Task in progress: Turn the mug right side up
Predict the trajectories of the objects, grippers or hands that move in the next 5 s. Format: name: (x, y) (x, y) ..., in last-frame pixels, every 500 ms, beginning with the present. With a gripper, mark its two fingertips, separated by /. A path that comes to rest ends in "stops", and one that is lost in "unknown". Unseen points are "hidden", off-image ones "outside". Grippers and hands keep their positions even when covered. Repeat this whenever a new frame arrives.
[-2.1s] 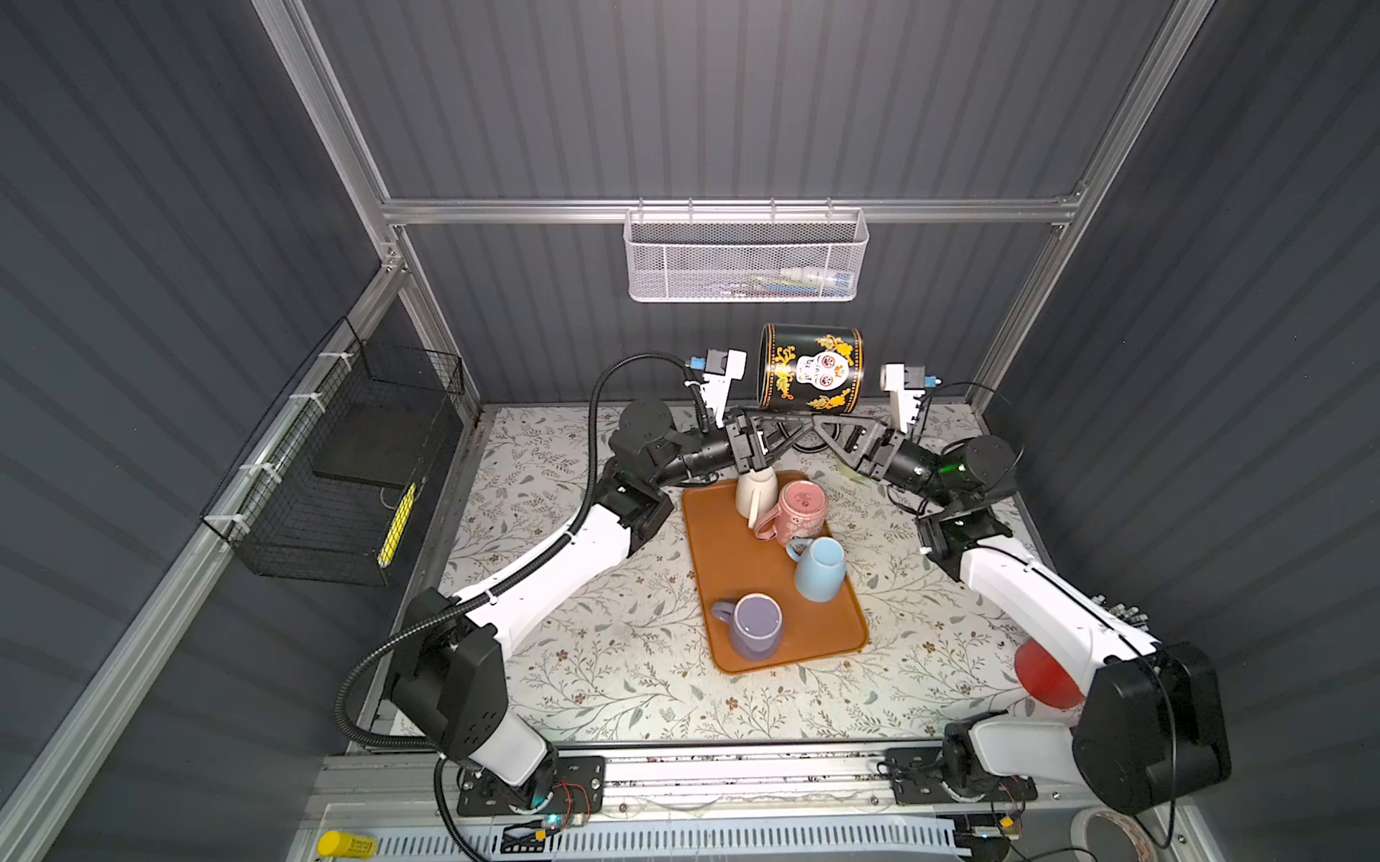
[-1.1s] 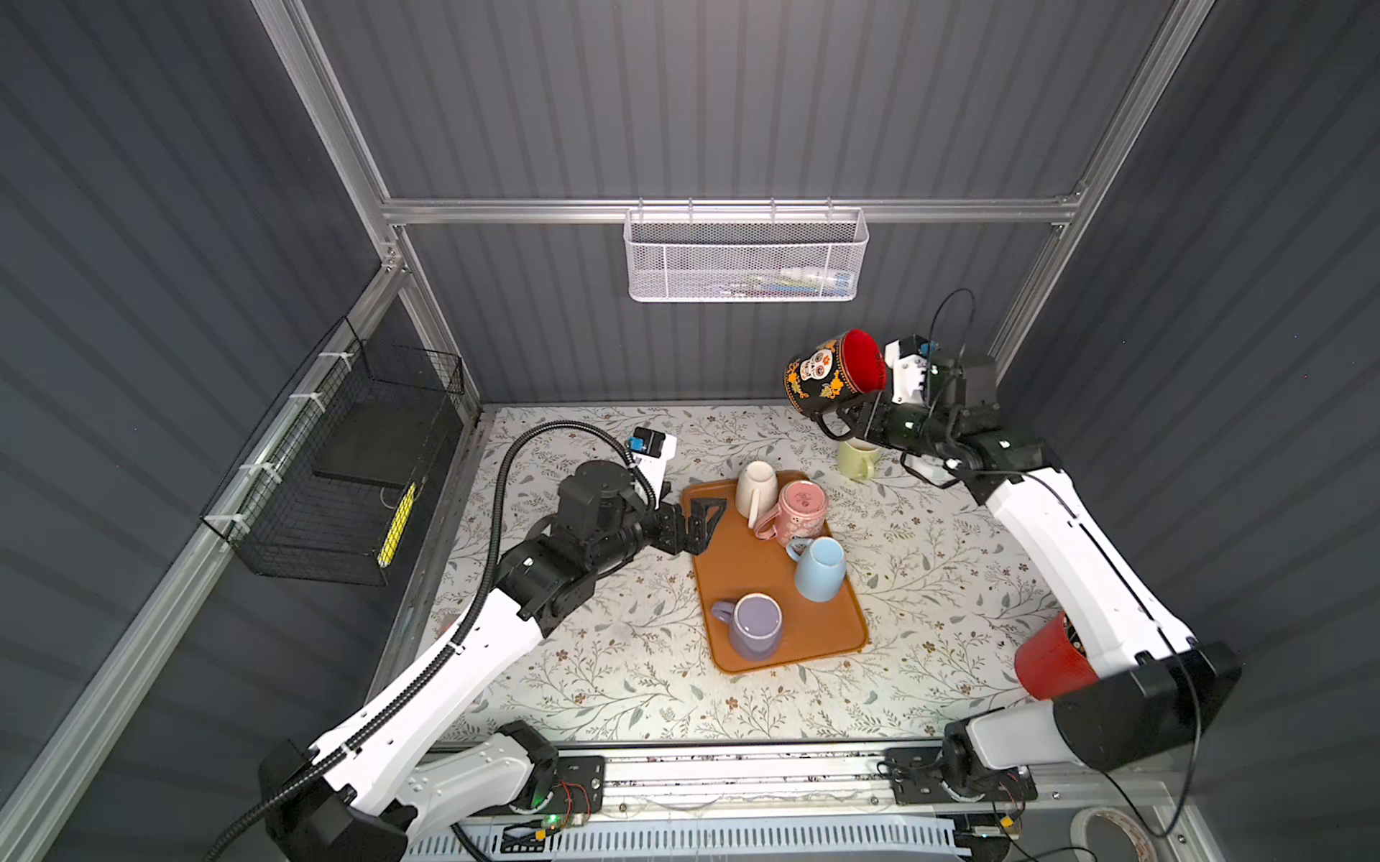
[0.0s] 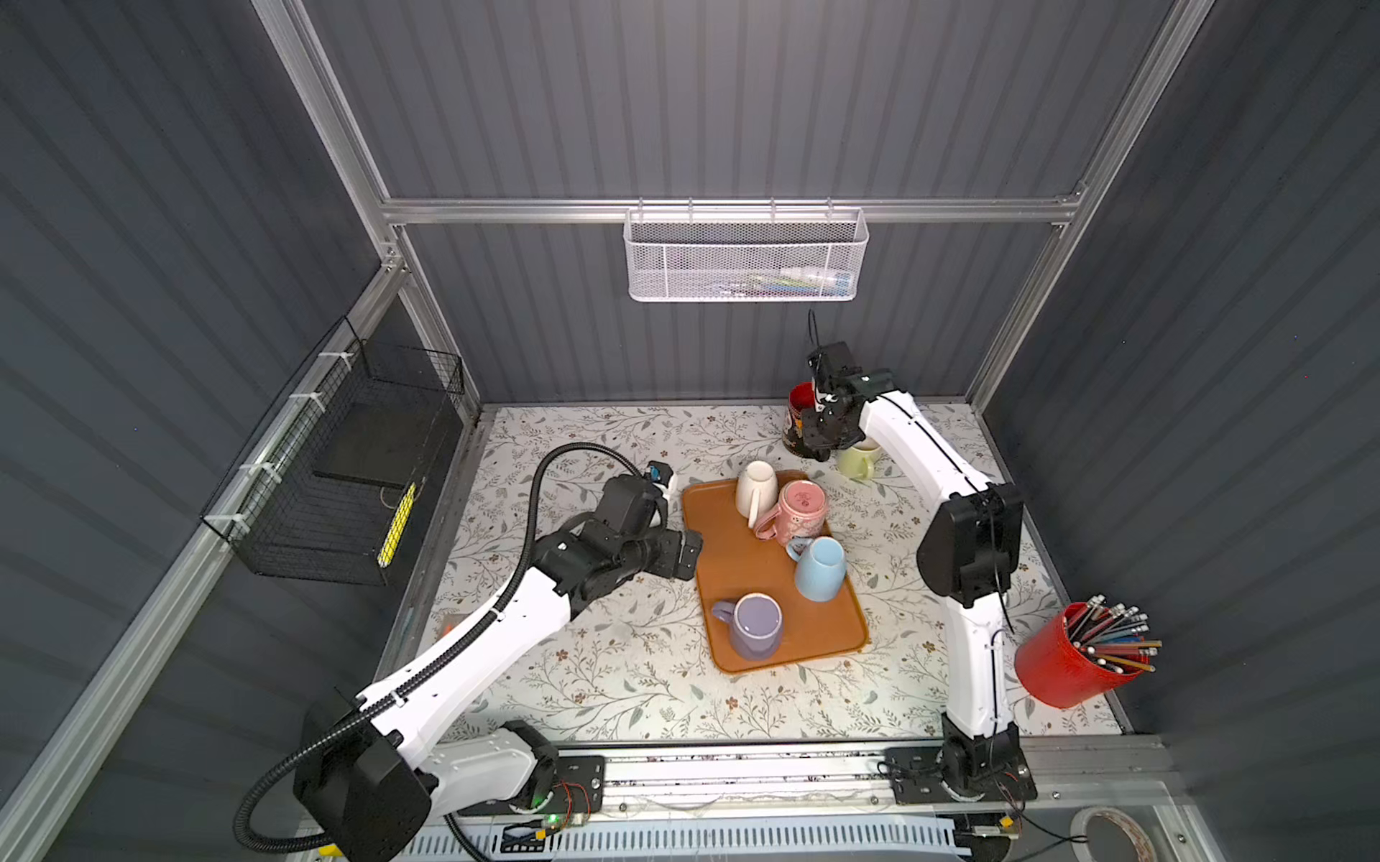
robot's left gripper: (647, 530)/(701, 546) (645, 540)/(698, 558) (647, 542)/(700, 560) (648, 542)/(701, 561) (653, 537)/(696, 563) (689, 568)/(718, 610) (709, 575)/(726, 625) (721, 591)/(731, 637) (730, 607)/(737, 645) (738, 617)/(743, 644) (731, 625)/(737, 653)
robot's right gripper: (818, 437)/(825, 436) (812, 442)/(819, 442) (816, 453)/(823, 453) (818, 453)/(824, 453) (810, 447)/(833, 446) (825, 435)/(861, 437) (815, 465)/(847, 467) stops

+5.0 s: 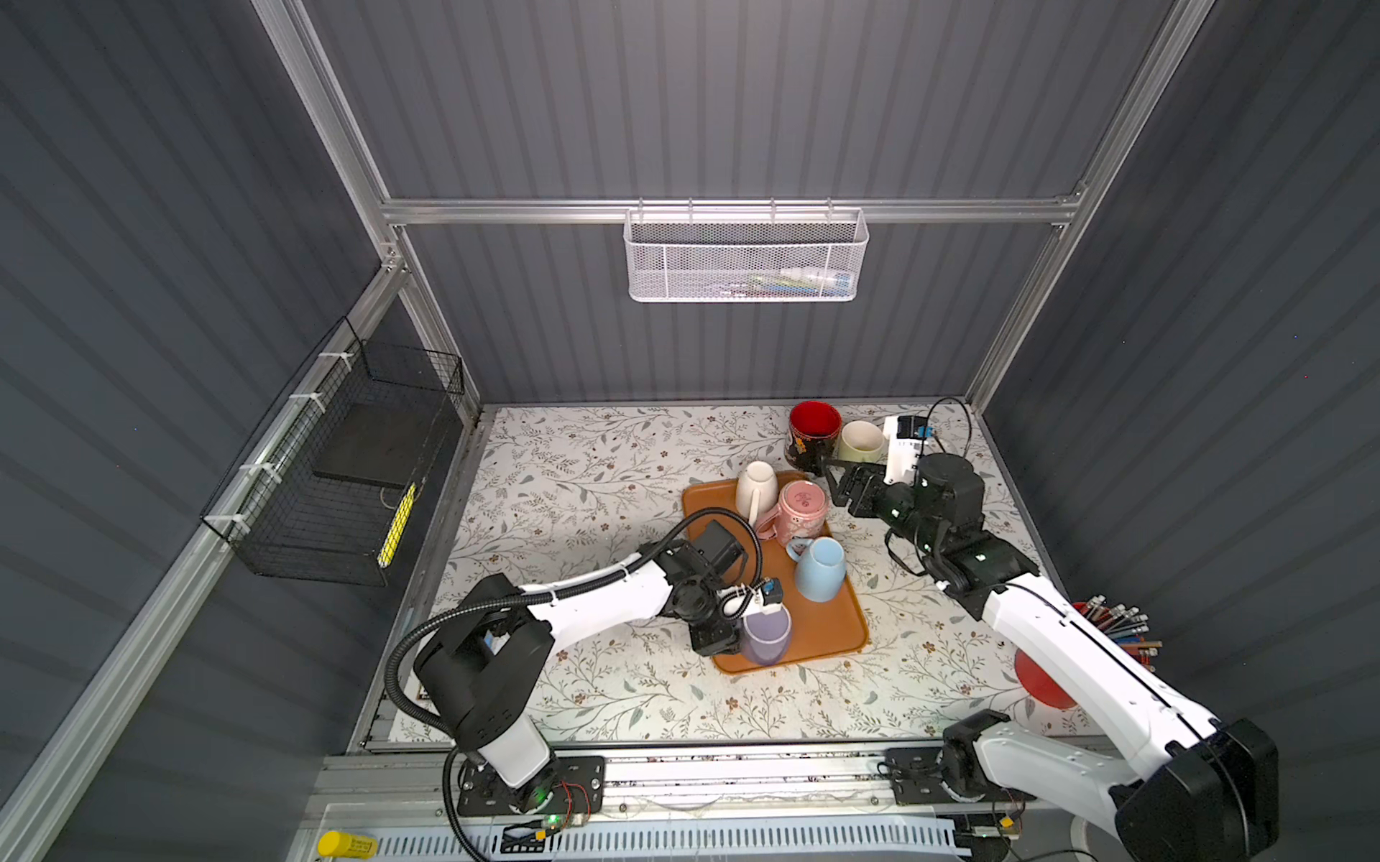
purple mug: (763, 631) (766, 629) (770, 627) (769, 618) (773, 588) (769, 539) (748, 469) (734, 412) (724, 387) stops
robot's left gripper: (731, 625)/(737, 653) (733, 622)/(738, 641) (737, 630)/(739, 637) (735, 628)/(738, 636) (748, 596)/(751, 604) (736, 561)/(740, 569) (739, 508)/(743, 515) (737, 445)/(739, 451) (725, 420)/(726, 426) stops
robot's right gripper: (824, 462)/(857, 465) (823, 463)/(855, 465) (821, 464)/(853, 467) (816, 467)/(847, 470) (821, 465)/(852, 468) (844, 450)/(869, 446) (818, 465)/(822, 452) (811, 479)/(807, 460) (774, 463)/(770, 443) (756, 432)/(753, 420) (743, 429)/(741, 421)

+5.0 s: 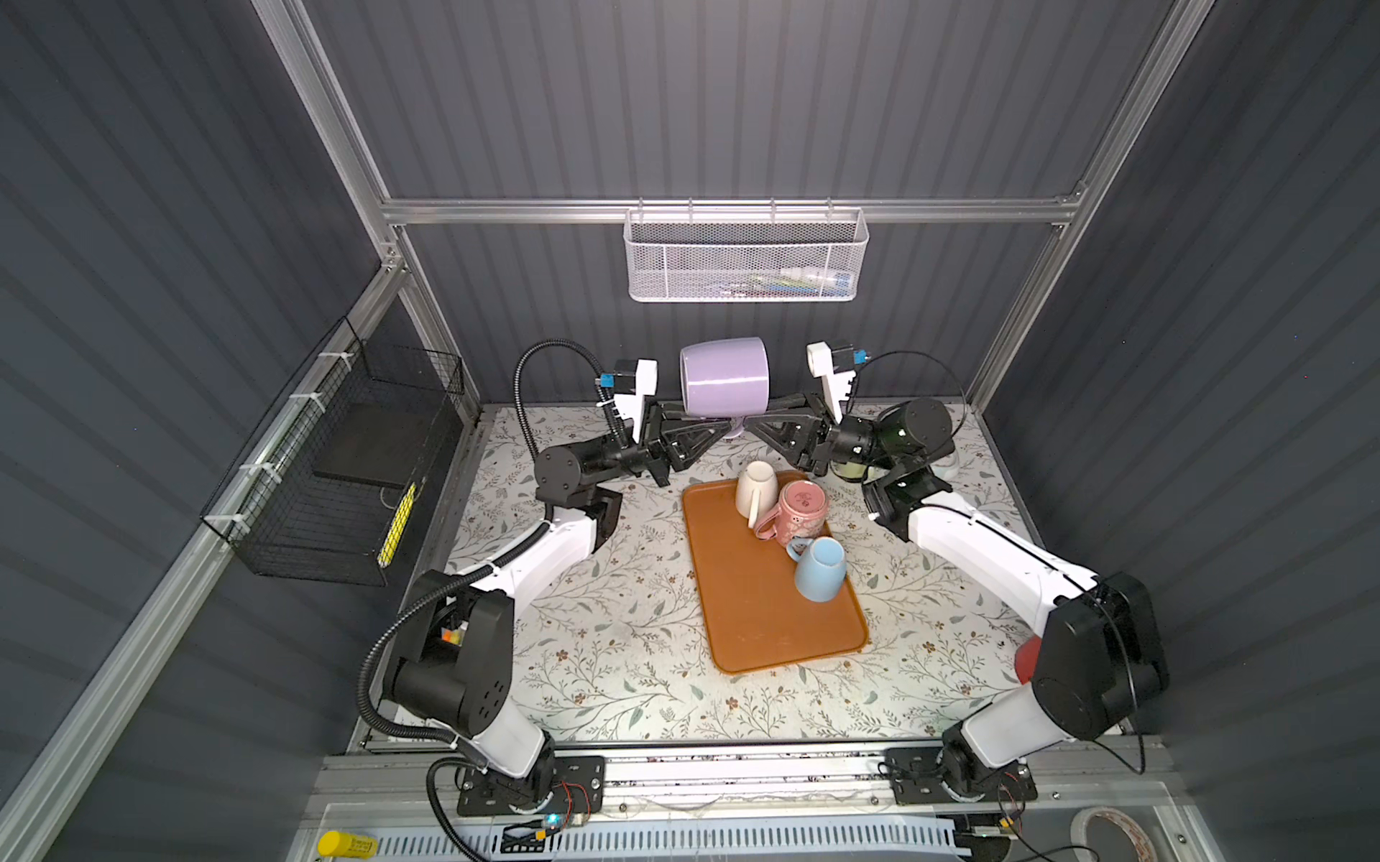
purple mug: (724, 377) (722, 375) (727, 369) (738, 371) (743, 373) (747, 379) (745, 388) (748, 396) stops
robot's left gripper: (729, 418)/(729, 424) (733, 418)/(733, 424) (738, 412)/(738, 419) (752, 415)/(751, 421) (754, 418)/(753, 429) (760, 423)/(756, 447) (757, 427)/(755, 453) (758, 438)/(758, 445) (761, 437)/(763, 463) (759, 441)/(764, 471) (729, 436)/(749, 461)

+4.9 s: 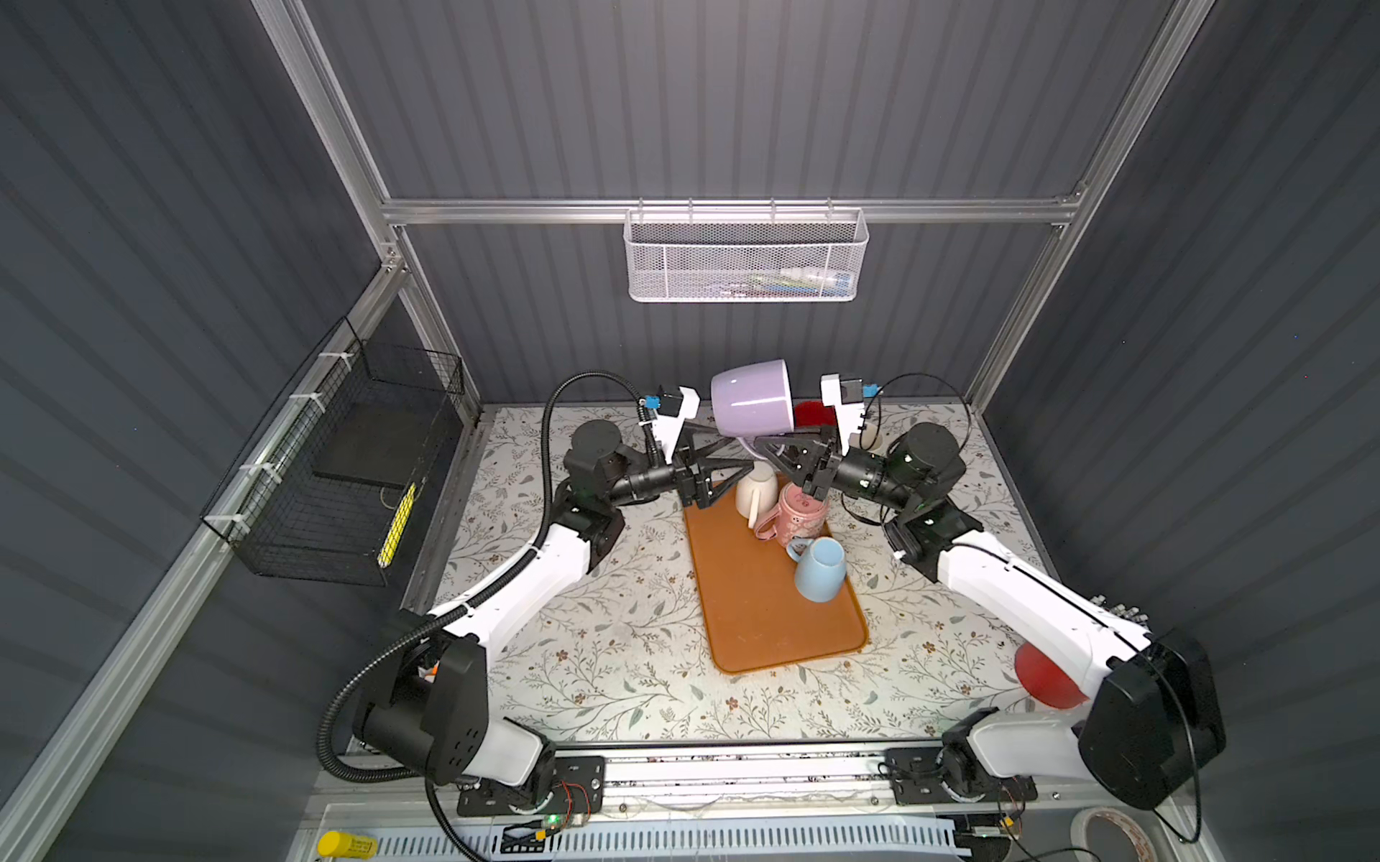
purple mug: (750, 401) (754, 397) (753, 372) (740, 391) (740, 394) (755, 405) (759, 420) (759, 431) stops
robot's left gripper: (736, 436)/(753, 464) (725, 438)/(747, 461) (673, 453)/(718, 475) (601, 469)/(659, 479) (583, 489)/(643, 497) (578, 497)/(638, 502) (578, 497)/(638, 503) (578, 497)/(638, 503) (579, 498)/(639, 504) (596, 510)/(652, 518) (635, 499)/(684, 510)
robot's right gripper: (755, 444)/(756, 440) (759, 442)/(760, 438) (756, 409)/(761, 408) (748, 421)/(754, 420) (748, 420)/(754, 420) (760, 427)/(766, 426) (763, 439)/(768, 438) (764, 451)/(770, 450) (762, 451)/(773, 449) (760, 434)/(782, 431) (779, 431)/(807, 428)

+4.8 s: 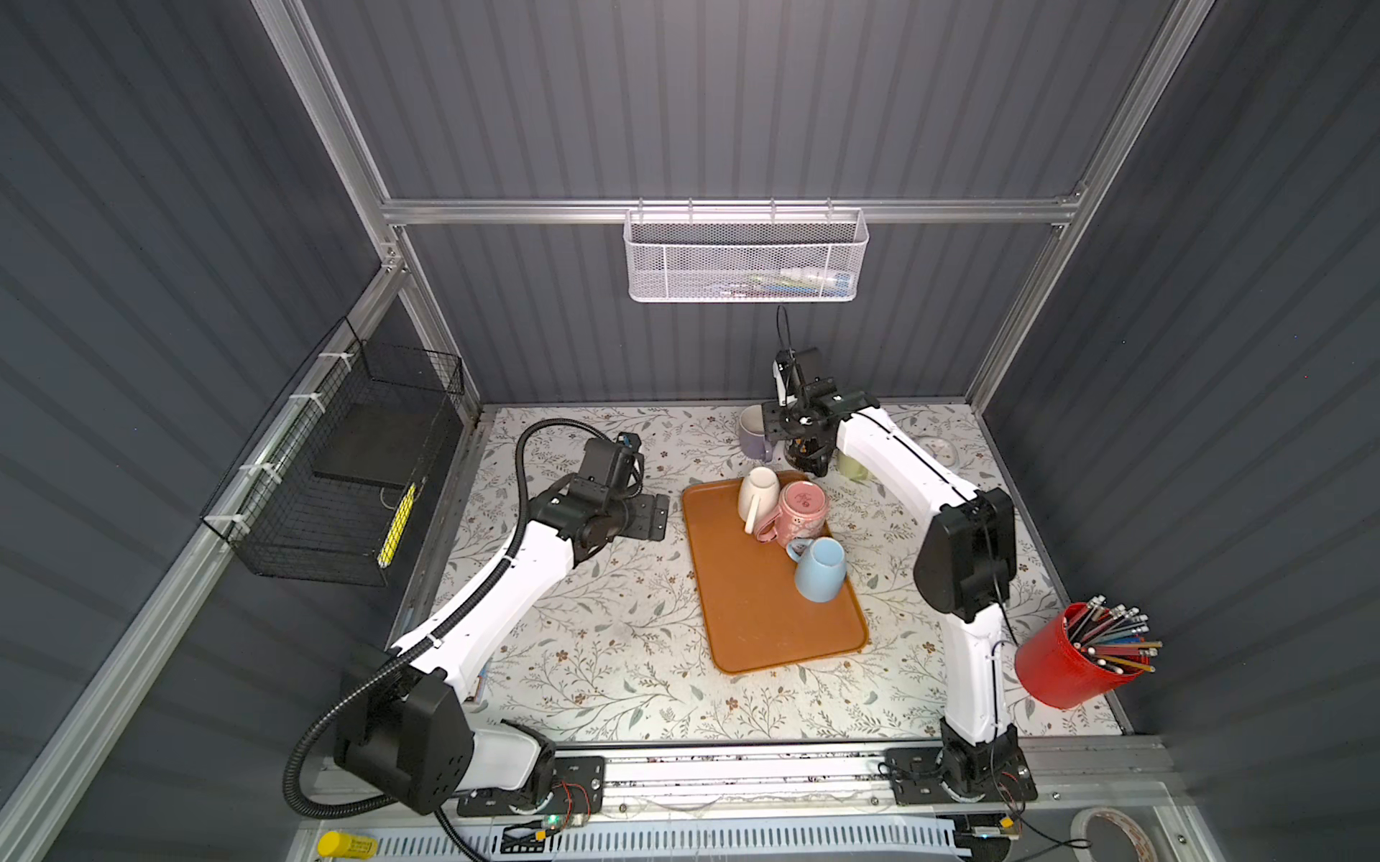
light blue mug: (819, 569) (819, 569) (819, 569) (819, 569) (819, 569) (810, 575) (797, 583) (791, 585) (791, 584) (791, 574) (789, 561)
robot's left gripper: (614, 504)/(665, 513) (679, 486)/(721, 498) (729, 490)/(765, 505) (709, 496)/(746, 511) (699, 504)/(741, 519) (697, 509)/(741, 522) (700, 518)/(742, 531) (733, 512)/(764, 522) (747, 527)/(769, 535) (742, 547)/(759, 553) (736, 569)/(752, 575)
robot's right gripper: (766, 420)/(792, 418) (800, 464)/(828, 465) (829, 509)/(857, 514) (818, 509)/(847, 514) (800, 520)/(838, 522) (788, 539)/(826, 537) (762, 549)/(797, 545) (795, 570)/(822, 567) (814, 596)/(815, 596) (812, 593)/(812, 593) (798, 572)/(798, 572)

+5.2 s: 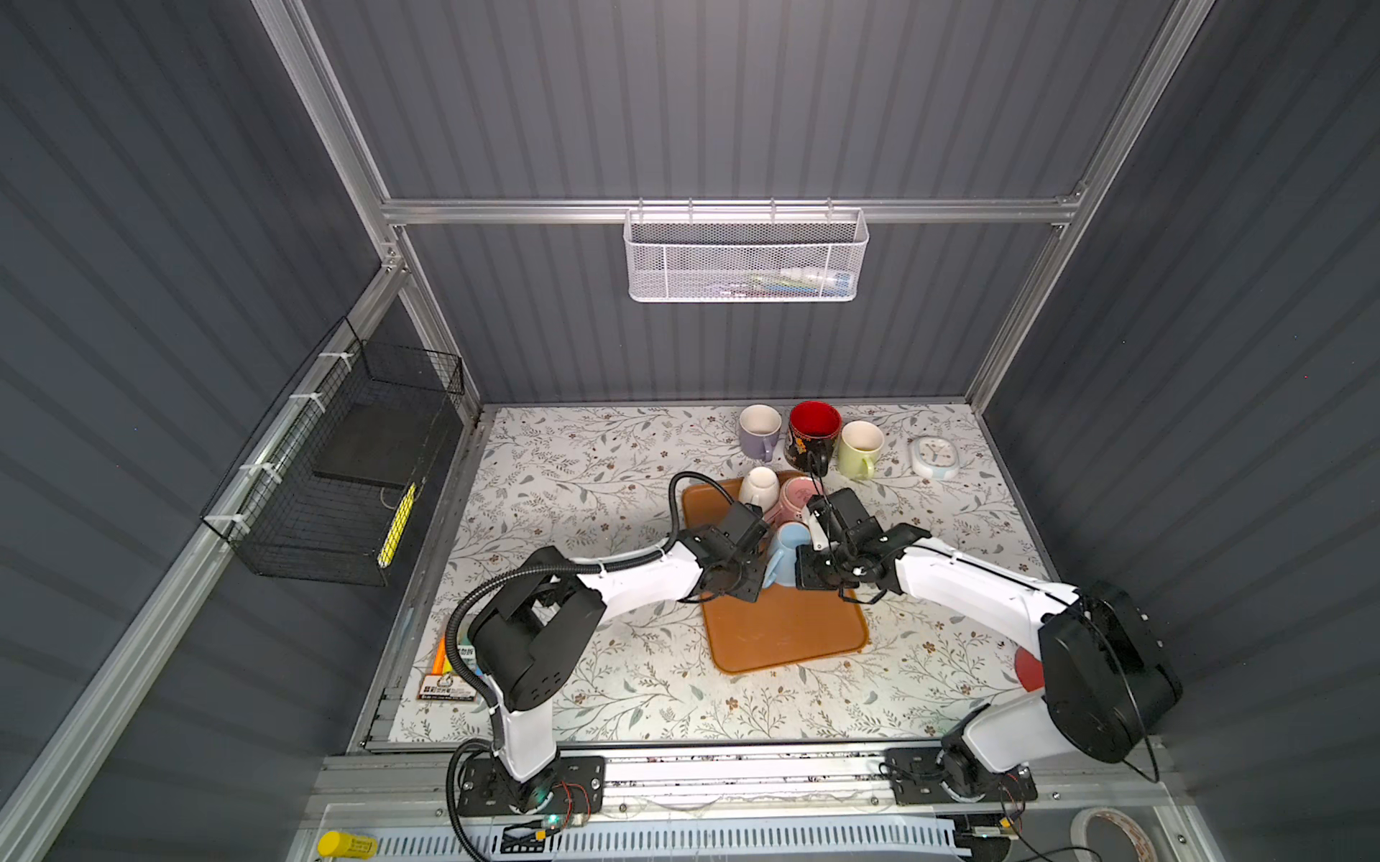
light blue mug: (787, 556) (796, 556) (796, 556) (791, 556) (793, 558) (795, 557) (796, 552) (798, 544) (803, 514) (814, 483) (807, 471)
robot's left gripper: (741, 577)/(757, 582) (765, 590)/(781, 597) (747, 588)/(778, 601) (702, 580)/(744, 594) (696, 586)/(738, 601) (699, 582)/(742, 599) (705, 576)/(749, 594) (709, 558)/(756, 574) (711, 530)/(758, 544) (746, 527)/(774, 544) (767, 511)/(777, 523)
robot's right gripper: (795, 570)/(797, 571) (794, 564)/(815, 565) (789, 565)/(817, 568) (783, 564)/(804, 566) (793, 568)/(807, 568) (793, 571)/(804, 570) (795, 573)/(801, 573) (801, 569)/(807, 569) (803, 541)/(808, 540) (805, 514)/(809, 513) (799, 505)/(802, 504)

